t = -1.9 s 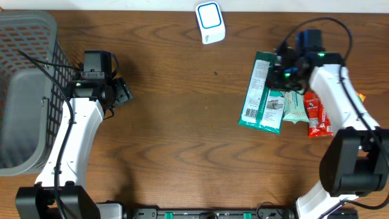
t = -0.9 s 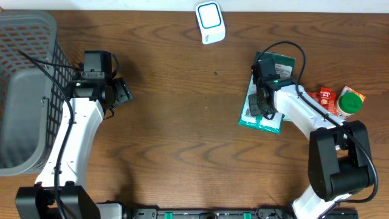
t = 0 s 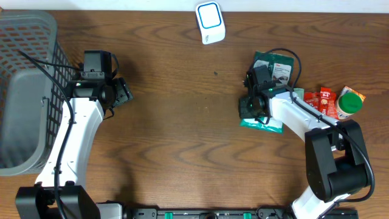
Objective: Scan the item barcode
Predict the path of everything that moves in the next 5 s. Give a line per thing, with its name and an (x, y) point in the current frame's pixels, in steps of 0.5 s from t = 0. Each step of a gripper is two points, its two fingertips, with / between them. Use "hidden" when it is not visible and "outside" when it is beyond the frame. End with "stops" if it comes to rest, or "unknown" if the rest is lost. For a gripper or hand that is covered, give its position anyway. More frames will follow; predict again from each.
robot's right gripper: (247, 111)/(247, 111) (243, 97)/(263, 94) (245, 91)/(273, 84) (245, 91)/(274, 83) (245, 89)/(274, 82) (268, 68)/(307, 60) (303, 106)/(348, 104) (304, 115)/(347, 115) (296, 116)/(334, 116) (284, 123)/(318, 123) (282, 125)/(315, 125)

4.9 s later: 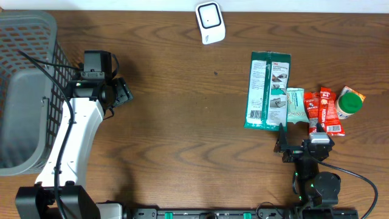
robot's left gripper: (98, 104)/(121, 93) (98, 104)/(122, 93) (92, 99)/(117, 87) (51, 114)/(81, 96) (55, 160)/(84, 144) (52, 132)/(80, 124) (72, 117)/(97, 113) (90, 122)/(113, 115) (102, 126)/(127, 122) stops

